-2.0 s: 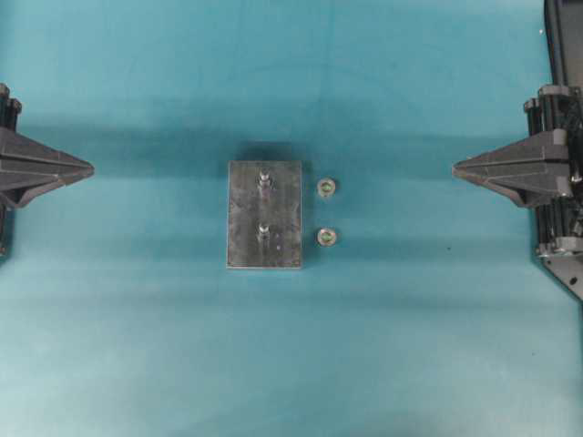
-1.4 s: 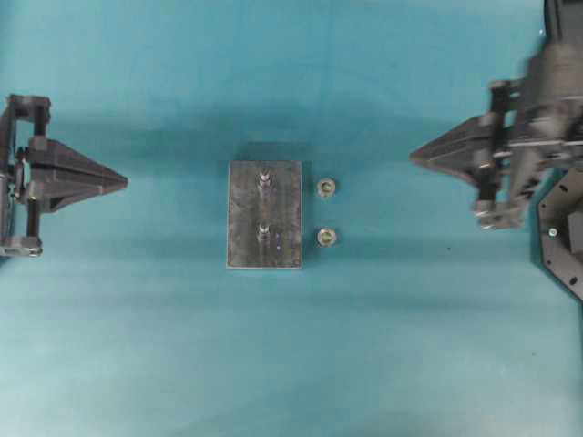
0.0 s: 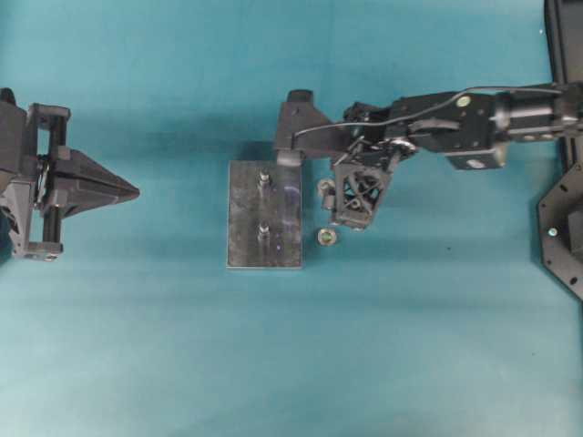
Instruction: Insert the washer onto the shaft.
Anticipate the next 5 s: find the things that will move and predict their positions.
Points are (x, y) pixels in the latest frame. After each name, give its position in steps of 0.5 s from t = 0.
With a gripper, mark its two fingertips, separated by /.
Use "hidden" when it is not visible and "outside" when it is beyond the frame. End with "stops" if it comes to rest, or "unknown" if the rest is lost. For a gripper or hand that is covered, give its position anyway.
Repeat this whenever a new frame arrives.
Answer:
metal washer: (326, 188) (326, 188) (326, 188) (314, 187) (280, 185) hidden hidden hidden hidden (265, 182) hidden
robot's right gripper: (328, 204)/(335, 162) (324, 207)/(330, 166) (324, 194)/(327, 177) (312, 176)/(315, 158) (274, 166)/(277, 146) (267, 175)/(269, 155) (266, 178)/(268, 159) (265, 177)/(267, 158) (262, 189)/(267, 142) (293, 189)/(298, 141) (319, 243)/(321, 196)

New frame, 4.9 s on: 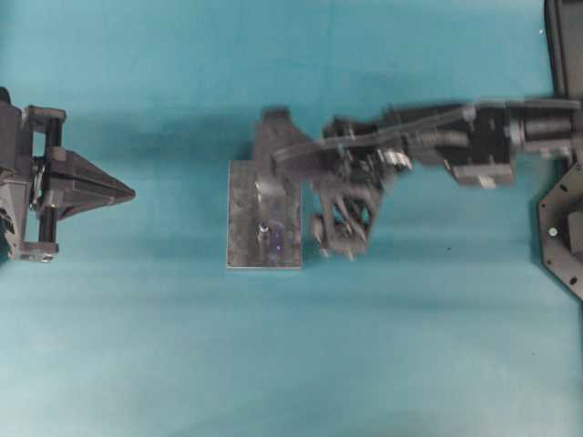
metal washer: hidden (327, 237) (327, 237) (327, 237) (327, 237) hidden hidden hidden hidden (264, 233) (264, 233)
robot's right gripper: (314, 231)/(317, 183) (322, 258)/(326, 213) (325, 258)/(329, 215) (327, 245)/(328, 226) (312, 226)/(314, 206) (278, 218)/(279, 196) (263, 229)/(263, 207) (265, 233)/(265, 212) (266, 233)/(265, 212) (267, 251)/(266, 199) (272, 249)/(271, 198)

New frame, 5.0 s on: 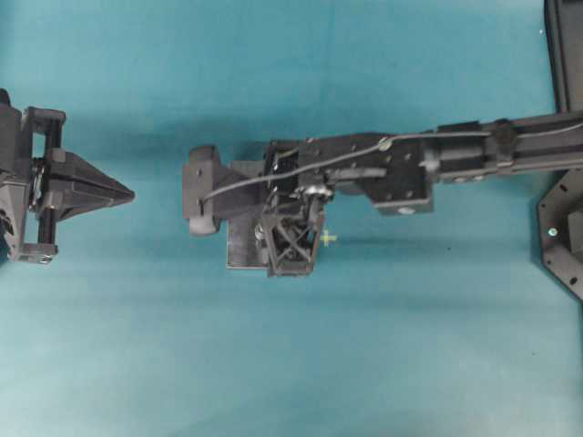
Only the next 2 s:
robot's right gripper: (272, 251)/(270, 200) (274, 225)/(273, 177) (320, 198)/(320, 191) (364, 187)/(364, 185) (405, 202)/(405, 200)

